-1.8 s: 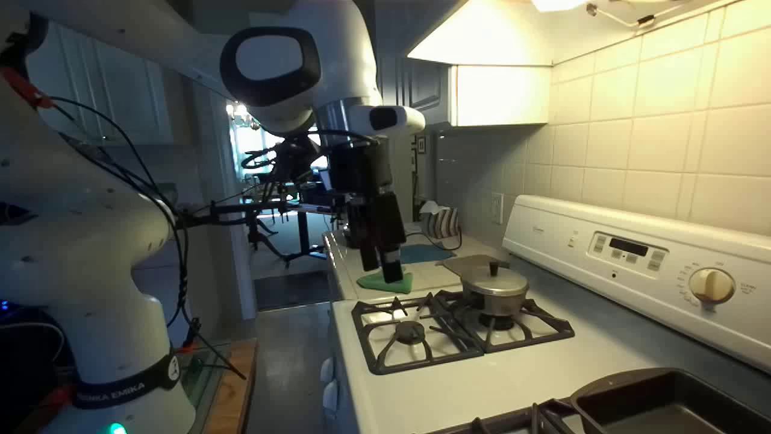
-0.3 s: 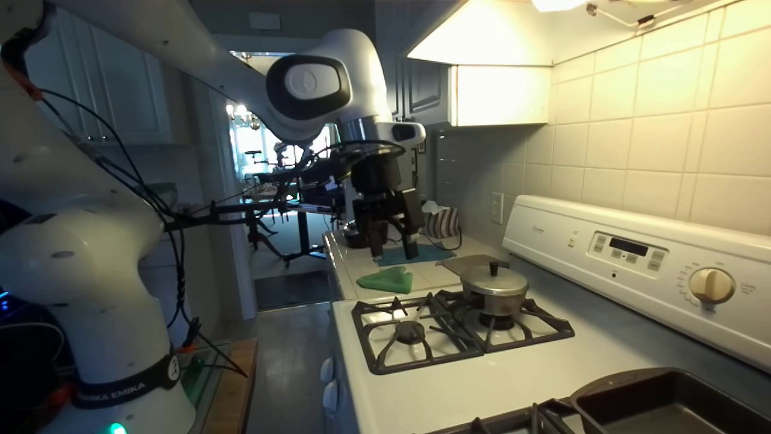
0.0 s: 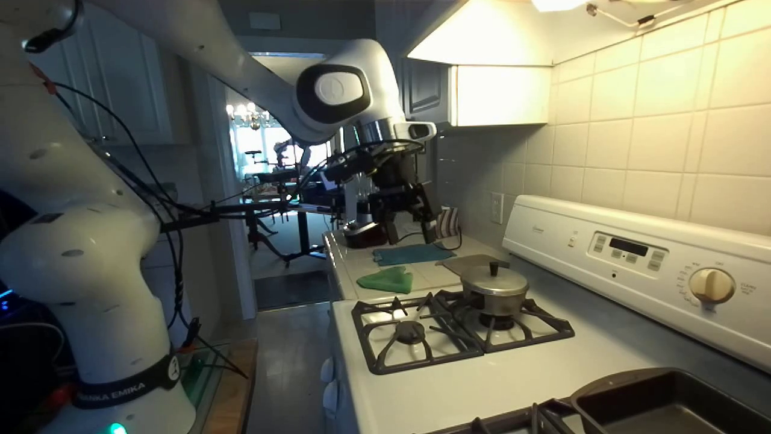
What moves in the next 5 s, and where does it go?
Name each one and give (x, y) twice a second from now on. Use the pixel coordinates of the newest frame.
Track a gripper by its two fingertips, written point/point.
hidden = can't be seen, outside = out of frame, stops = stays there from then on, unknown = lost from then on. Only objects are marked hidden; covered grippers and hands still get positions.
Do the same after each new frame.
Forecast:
gripper: (431, 243)/(398, 244) (439, 253)/(405, 251) (443, 259)/(410, 256) (457, 251)/(424, 250) (466, 264)/(434, 262) (474, 282)/(442, 278) (488, 291)/(454, 287) (495, 297)/(460, 293) (493, 305)/(459, 300) (487, 310)/(460, 302) (482, 309)/(469, 305)

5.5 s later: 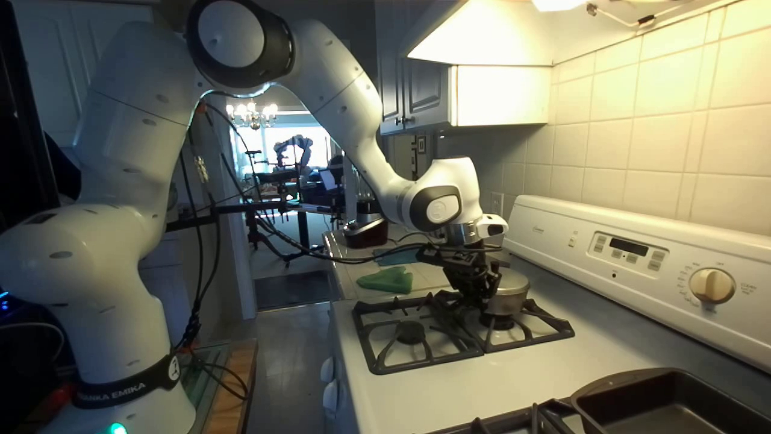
metal saucepan with lid: (496, 292) (493, 294) (490, 295) (478, 294) (466, 293) (454, 292) (448, 301) (444, 304) (438, 302) stops
gripper: (483, 310)/(470, 306) (494, 315)/(479, 312) (490, 319)/(474, 317) (488, 319)/(471, 319) (475, 314)/(459, 316) (467, 307)/(451, 310) (461, 319)/(444, 321) (452, 332)/(435, 333) (453, 325)/(425, 326) (451, 321)/(412, 320) (459, 323)/(417, 318)

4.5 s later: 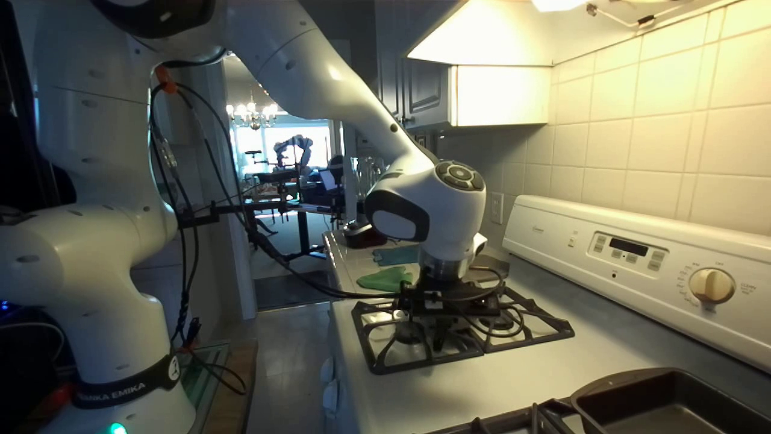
gripper: (452, 321)/(412, 320) (459, 323)/(417, 318) (452, 327)/(413, 316) (446, 332)/(419, 322) (455, 335)/(418, 319) (450, 333)/(432, 325) (450, 331)/(435, 325) (453, 319)/(438, 316) (450, 316)/(435, 314) (446, 312)/(433, 309) (451, 311)/(423, 306)

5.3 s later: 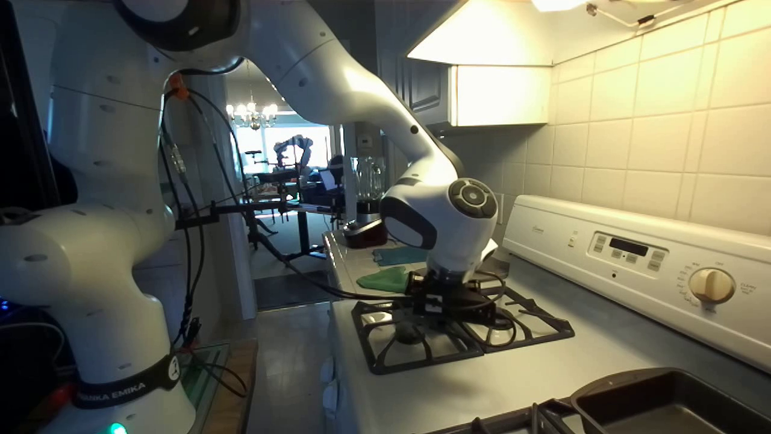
gripper: (455, 309)/(417, 303) (447, 309)/(420, 305) (443, 309)/(428, 306) (442, 308)/(427, 306) (437, 314)/(421, 313) (434, 321)/(418, 321) (433, 325)/(417, 326) (432, 324)/(417, 326) (441, 316)/(410, 319) (460, 297)/(421, 305) (465, 258)/(428, 271)

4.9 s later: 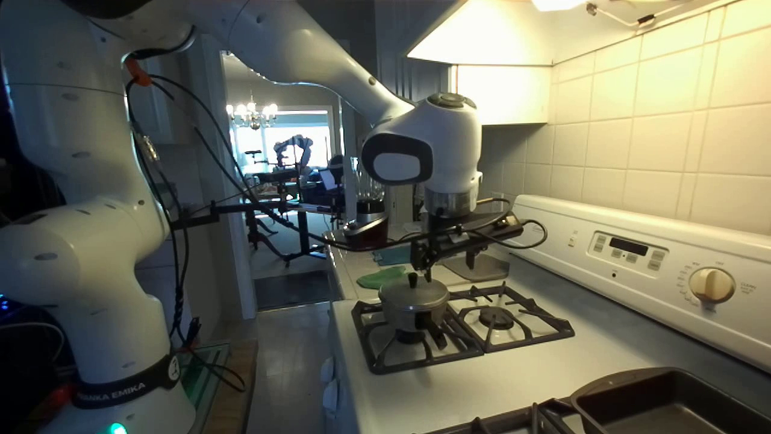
gripper: (468, 269)/(429, 280) (453, 240)/(418, 254) (435, 238)/(402, 252) (416, 237)/(384, 247) (404, 234)/(372, 240) (396, 232)/(367, 240) (389, 234)/(368, 245) (381, 234)/(362, 245) (382, 235)/(363, 246) (393, 236)/(372, 247) (396, 244)/(373, 255)

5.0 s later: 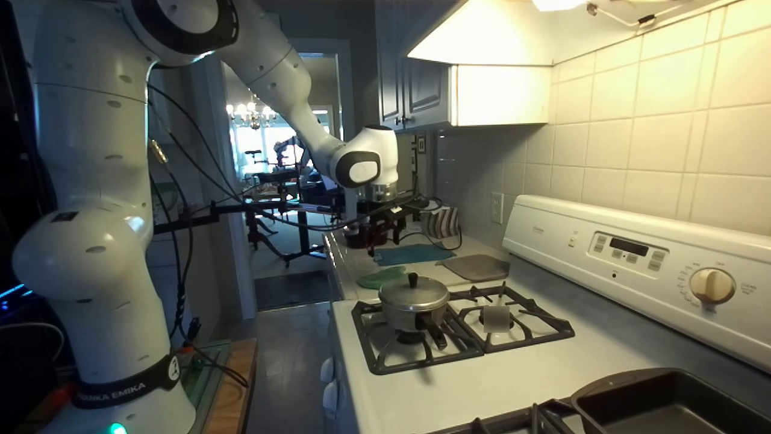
green cloth: (387, 281) (387, 281) (387, 281) (387, 281) (387, 281) (387, 281) (388, 281) (389, 280) (395, 277) (408, 269) (418, 263)
gripper: (396, 244)/(373, 255) (388, 253)/(365, 263) (390, 256)/(366, 265) (398, 259)/(375, 268) (399, 269)/(386, 275) (402, 269)/(392, 274) (413, 266)/(392, 276) (409, 274)/(398, 280) (406, 268)/(405, 269) (409, 254)/(408, 254) (416, 244)/(415, 245)

